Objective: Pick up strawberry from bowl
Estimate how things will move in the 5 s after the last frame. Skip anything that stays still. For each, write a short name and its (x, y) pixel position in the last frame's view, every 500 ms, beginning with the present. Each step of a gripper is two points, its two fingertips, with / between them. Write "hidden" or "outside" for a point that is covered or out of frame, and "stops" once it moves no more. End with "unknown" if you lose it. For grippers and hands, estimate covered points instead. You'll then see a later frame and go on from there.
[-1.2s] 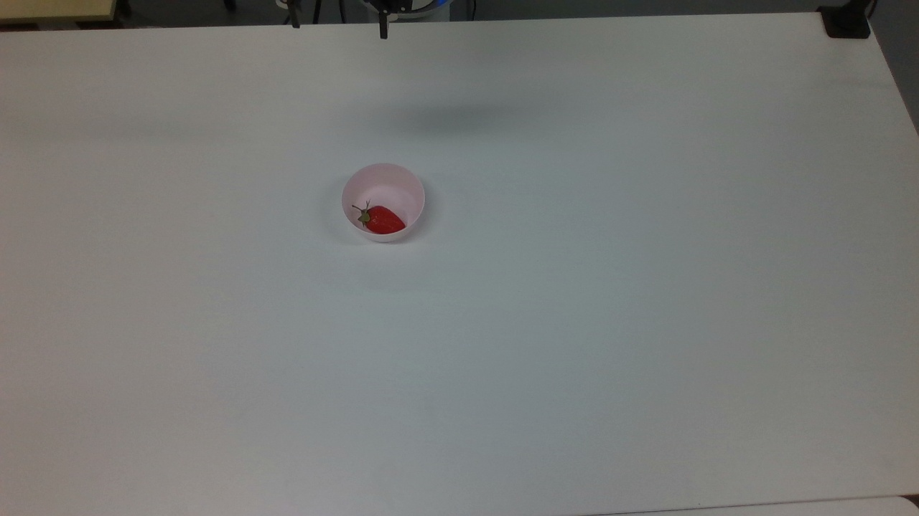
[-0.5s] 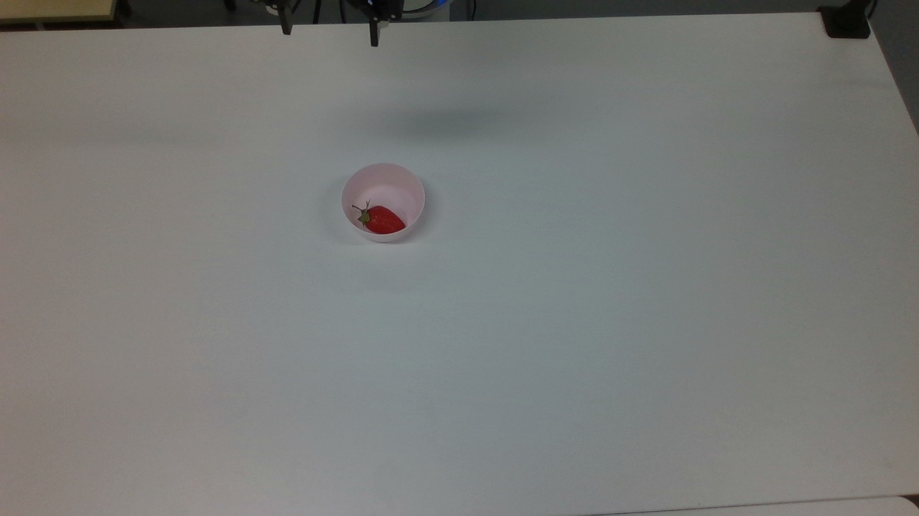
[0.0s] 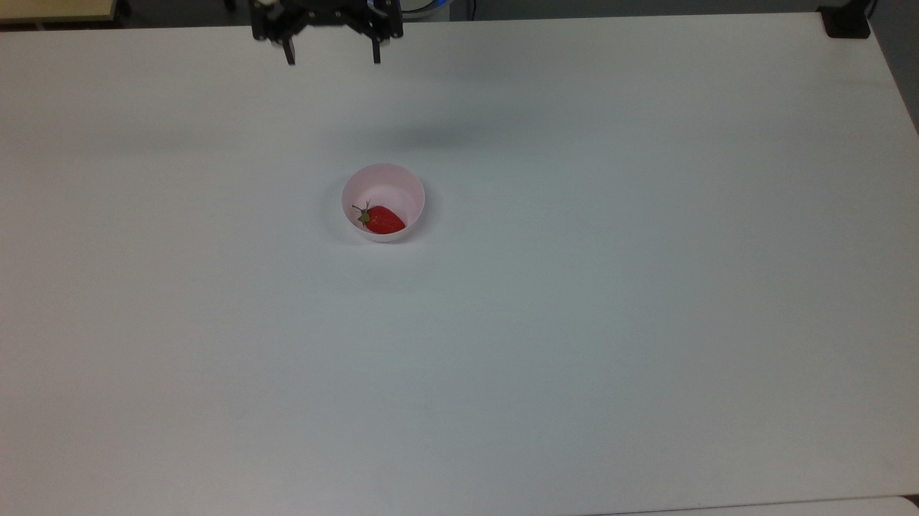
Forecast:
red strawberry: (381, 219) (381, 219) (381, 219) (381, 219) (381, 219) hidden (388, 215) (365, 198) (306, 202) (250, 226) (245, 230)
robot gripper: (292, 64)/(378, 63) (318, 143)/(397, 130) (347, 200)/(411, 182) (358, 219)/(399, 199) (364, 225)/(401, 206) (372, 226)/(401, 210) (376, 224)/(400, 209) (350, 205)/(378, 191) (288, 208)/(323, 197) (228, 229)/(276, 221) (210, 217)/(280, 211)

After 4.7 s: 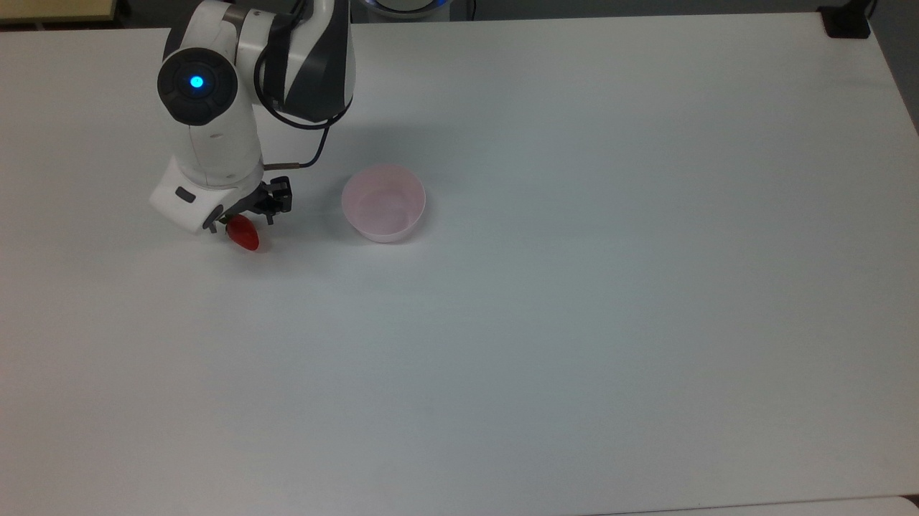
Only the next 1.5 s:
robot gripper: (214, 232)/(271, 224) (228, 194)/(306, 190) (330, 115)/(414, 122) (347, 82)/(432, 95)

